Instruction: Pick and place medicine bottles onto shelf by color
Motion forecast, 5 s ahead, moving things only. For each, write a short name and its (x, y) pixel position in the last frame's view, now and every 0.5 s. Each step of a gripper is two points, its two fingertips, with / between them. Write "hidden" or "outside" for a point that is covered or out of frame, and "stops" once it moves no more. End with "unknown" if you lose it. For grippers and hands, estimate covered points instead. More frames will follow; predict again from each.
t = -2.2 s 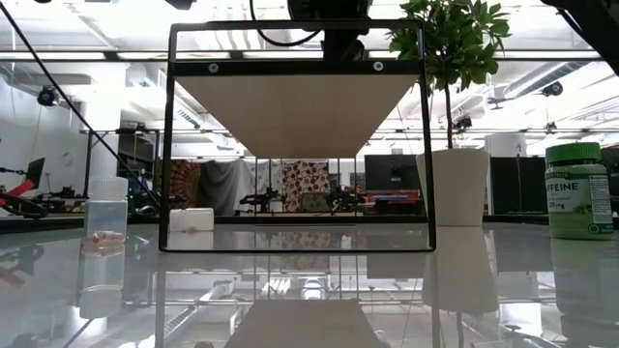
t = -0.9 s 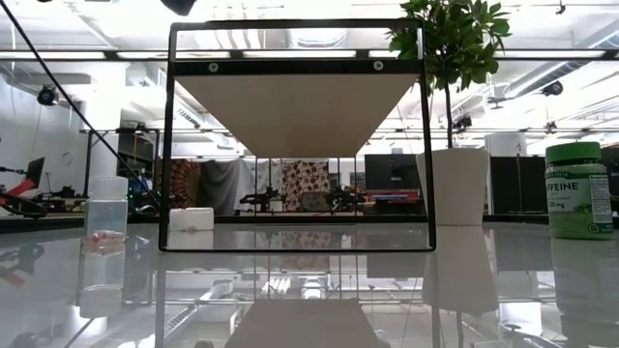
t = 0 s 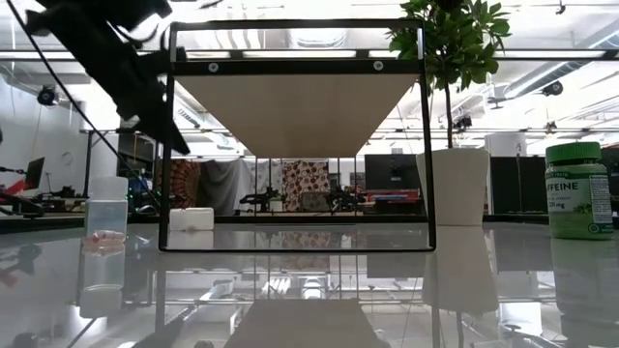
white medicine bottle: (190, 219) (190, 219) (189, 219) (189, 219) (192, 185) (199, 100) (204, 49) hidden hidden hidden hidden
robot's left gripper: (185, 146)/(186, 150) (187, 188)/(188, 197) (186, 208)/(186, 219) (182, 216)/(182, 223) (178, 193)/(178, 197) (185, 109)/(186, 108) outside outside outside outside outside

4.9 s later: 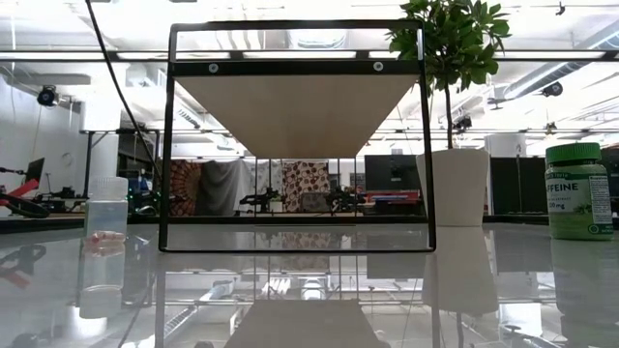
white medicine bottle: hidden hidden hidden hidden hidden hidden hidden hidden (346, 1) (289, 28) (245, 38)
robot's left gripper: outside outside outside outside outside outside outside outside outside (272, 17)/(272, 4) (232, 36)/(229, 23)

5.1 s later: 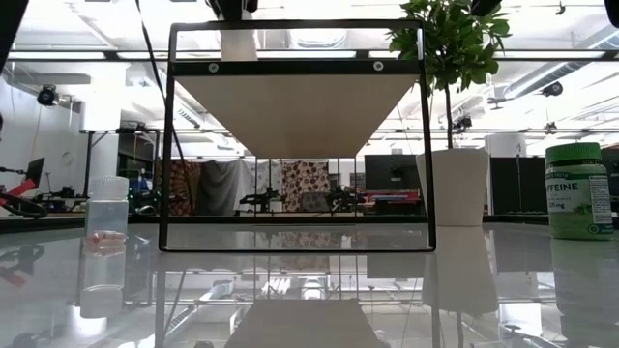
green caffeine bottle: (578, 190) (578, 190) (578, 190) (578, 190) (578, 190) (578, 190) (578, 190) (574, 182) (547, 123) (471, 15) (391, 15)
robot's left gripper: (231, 35)/(227, 22) (225, 39)/(219, 18) (224, 34)/(218, 10) outside outside outside outside outside outside outside outside
robot's right gripper: outside outside outside outside/(429, 19) (538, 81)/(528, 97) (584, 129)/(559, 136) (591, 147)/(562, 154) (593, 165)/(571, 168) (557, 85)/(539, 103) outside outside

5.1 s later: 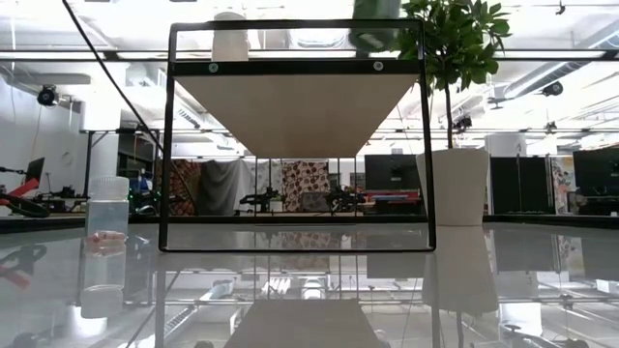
green caffeine bottle: (375, 15) (333, 22) (341, 29) (337, 30) stops
clear pill bottle with white cap: (106, 210) (106, 210) (106, 210) (106, 210) (106, 210) (106, 210) (106, 210) (106, 210) (107, 210) (109, 199) (122, 131)
robot's left gripper: outside outside outside outside outside outside (155, 24)/outside (110, 126)/(85, 113) (107, 188)/(80, 183) (105, 189)/(93, 187) (115, 108)/(103, 98)
robot's right gripper: outside outside/(326, 13) (343, 5)/(328, 22) (339, 11)/(325, 27) (328, 10)/(323, 36) outside/(333, 12) outside outside outside stops

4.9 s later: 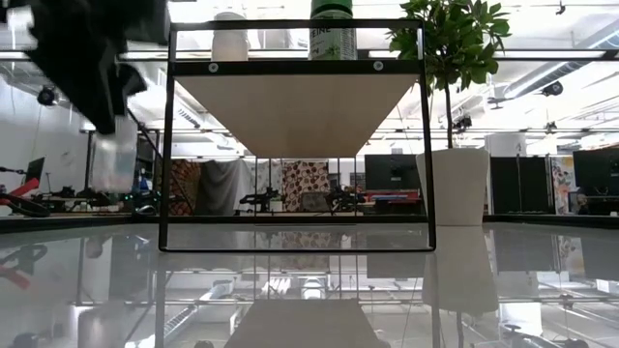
clear pill bottle with white cap: (114, 155) (147, 61) hidden hidden hidden hidden hidden hidden hidden hidden hidden
robot's left gripper: (114, 136)/(102, 128) (165, 44)/(158, 33) (225, 69)/(223, 63) (242, 95)/(240, 90) (254, 88)/(253, 82) (252, 91)/(252, 86) (257, 90)/(257, 83) (258, 86)/(258, 79) (259, 78)/(258, 70) (280, 74)/(290, 63) (281, 99)/(295, 90)
robot's right gripper: outside outside outside outside outside outside outside outside outside outside/(427, 5) outside/(444, 18)

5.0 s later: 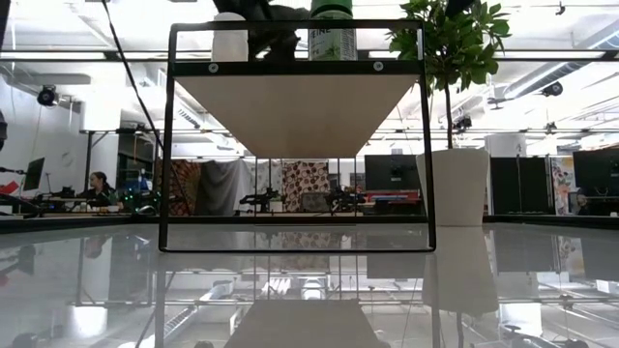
robot's left gripper: (281, 99)/(295, 90) (278, 110)/(294, 103) (273, 119)/(288, 112) (276, 118)/(285, 114) (290, 49)/(295, 44) outside outside outside outside outside outside
robot's right gripper: outside/(444, 18) outside/(446, 19) outside/(447, 19) outside/(447, 19) outside/(422, 12) outside outside outside outside (319, 19)/(323, 25) (313, 86)/(318, 91)

